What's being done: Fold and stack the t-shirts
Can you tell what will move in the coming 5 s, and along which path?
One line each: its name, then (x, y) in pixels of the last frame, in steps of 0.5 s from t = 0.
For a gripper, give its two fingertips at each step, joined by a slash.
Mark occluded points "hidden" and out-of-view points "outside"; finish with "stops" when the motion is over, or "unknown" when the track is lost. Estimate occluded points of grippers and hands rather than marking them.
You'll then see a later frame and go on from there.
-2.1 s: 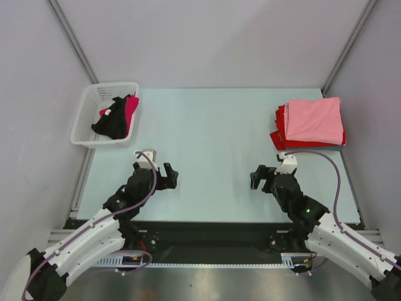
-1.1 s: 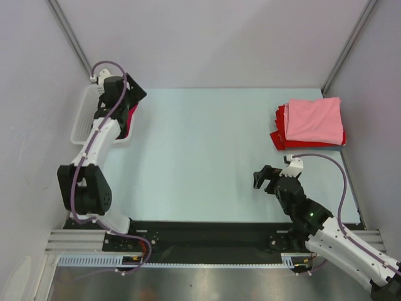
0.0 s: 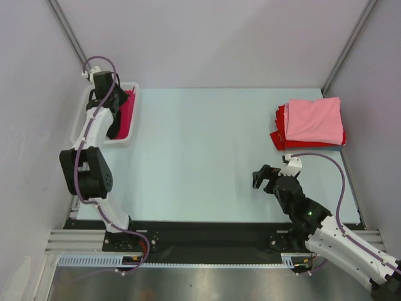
crimson t-shirt: (122, 113) (124, 114) (124, 114) (124, 113) (133, 110) (184, 112) (219, 172) stops
black t-shirt: (109, 120) (110, 120) (111, 120) (109, 121) (110, 121) (120, 119) stops
robot's left gripper: (125, 96)/(125, 96) (110, 79)/(116, 73) (121, 101)/(135, 88) (132, 102)/(134, 100) (122, 86)/(122, 86) (172, 65)/(172, 65) (172, 163)/(185, 156) (175, 155)/(191, 152) (185, 174)/(200, 175) (183, 191)/(194, 191) (191, 195)/(196, 195)
robot's right gripper: (254, 173)/(274, 176) (254, 173)/(274, 176) (253, 174)/(273, 176) (252, 174)/(272, 176) (252, 174)/(272, 176) (254, 173)/(274, 176) (258, 174)/(276, 177) (247, 173)/(256, 173) (252, 175)/(261, 179) (247, 177)/(251, 180) (246, 175)/(246, 175)

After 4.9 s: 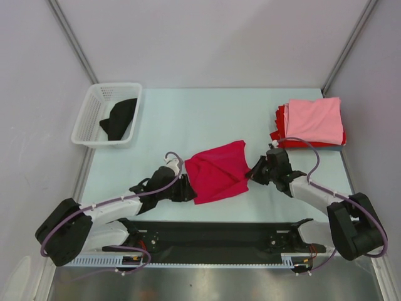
crimson t-shirt: (219, 172) (219, 172) (217, 151) (207, 120) (212, 139) (201, 142) (187, 130) (218, 167) (221, 178) stops
robot's left gripper: (190, 194)/(197, 195) (196, 196)/(196, 196) (185, 142)/(185, 142) (183, 144)/(183, 144) (273, 202)/(273, 202) (248, 174)/(248, 174) (190, 148)/(190, 148) (288, 161)/(288, 161) (281, 208)/(288, 219) (213, 172)/(226, 177) (202, 188)/(211, 190)
robot's right gripper: (246, 175)/(246, 175) (248, 174)/(248, 174) (218, 101)/(218, 101) (241, 61)/(241, 61) (263, 117)/(263, 117) (213, 97)/(213, 97) (234, 43)/(234, 43) (236, 99)/(236, 99) (260, 112)/(260, 112) (264, 116)/(264, 116) (264, 116)/(265, 116)

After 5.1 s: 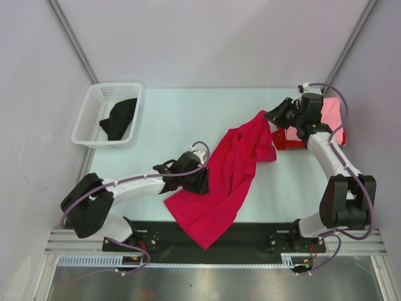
crimson t-shirt: (222, 180) (222, 180) (222, 180) (223, 174) (237, 158) (236, 153) (217, 158) (206, 162) (204, 162) stops
robot's left gripper: (199, 188)/(208, 191) (197, 192)/(203, 194) (202, 195)/(202, 195) (186, 152)/(186, 152) (178, 133)/(178, 133) (220, 154)/(220, 154) (187, 150)/(187, 150) (163, 159)/(163, 159) (150, 153)/(150, 153) (138, 156)/(138, 156) (142, 155)/(142, 155)
robot's right gripper: (265, 116)/(265, 116) (264, 116)/(265, 116) (265, 116)/(265, 116) (267, 119)/(267, 119) (293, 104)/(293, 104) (272, 48)/(272, 48) (192, 96)/(204, 100) (243, 150)/(256, 152) (257, 178)/(266, 179) (251, 178)/(261, 179) (259, 180)/(259, 180)

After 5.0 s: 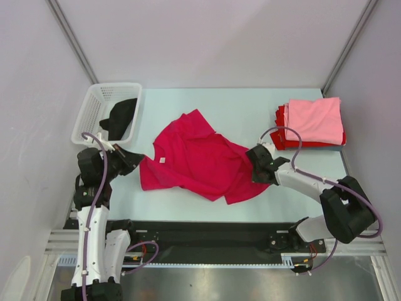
crimson t-shirt: (201, 162) (198, 150) (198, 150) (198, 150) (198, 150) (198, 150) (203, 142) (208, 138) (201, 165) (206, 145) (208, 80)
robot's left gripper: (142, 156)/(142, 156) (140, 156)/(140, 156) (139, 156)/(139, 156) (144, 157)/(144, 157) (140, 158)/(140, 158) (141, 158)/(141, 158) (132, 125)/(132, 125) (92, 96)/(92, 96) (85, 54)/(85, 54) (141, 60)/(141, 60) outside
robot's right gripper: (259, 178)/(259, 178) (258, 108)/(266, 111) (262, 146)/(268, 148) (265, 145)/(269, 148) (264, 141)/(264, 141) (269, 129)/(269, 129) (293, 121)/(293, 121) (326, 102)/(326, 102) (350, 90)/(350, 90) (284, 90)/(284, 90) (296, 27)/(296, 27)

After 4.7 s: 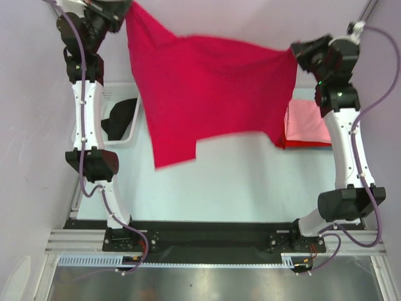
crimson t-shirt: (206, 88) (209, 75) (210, 110) (209, 133) (207, 139) (210, 137) (207, 130) stops
robot's left gripper: outside (138, 31)/(138, 31) (141, 116)/(141, 116) (144, 156)/(144, 156) (147, 165)/(147, 165) (141, 146)/(141, 146) (141, 121)/(141, 121) (152, 103)/(152, 103) (155, 103)/(155, 103) (154, 101)/(154, 101) (152, 107)/(152, 107)
robot's right gripper: (293, 44)/(293, 44) (280, 68)/(280, 68) (265, 125)/(265, 125) (268, 164)/(268, 164) (274, 183)/(274, 183) (268, 168)/(268, 168) (278, 150)/(278, 150) (276, 144)/(276, 144) (275, 139)/(275, 139) (275, 135)/(275, 135) (277, 139)/(277, 139)

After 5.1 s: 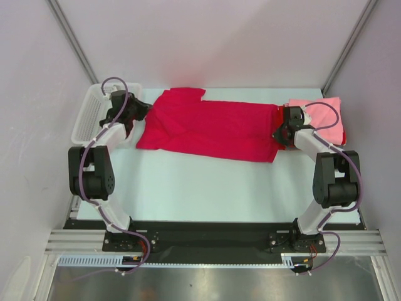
robot's left gripper: (151, 106)/(151, 106) (149, 110)/(149, 110) (148, 107)/(148, 107) (151, 107)/(158, 99) (145, 147)/(151, 138) (144, 156)/(148, 146) (142, 155)/(145, 144) (142, 158)/(146, 148) (140, 158)/(144, 147) (138, 158)/(142, 148) (141, 159)/(146, 149)
robot's right gripper: (277, 139)/(277, 139) (277, 138)/(277, 138) (276, 137)/(277, 139) (267, 128)/(275, 135) (261, 158)/(267, 167) (270, 157)/(273, 164) (279, 161)/(279, 161) (291, 156)/(294, 166) (279, 161)/(281, 167) (277, 160)/(278, 161) (282, 164)/(282, 164)

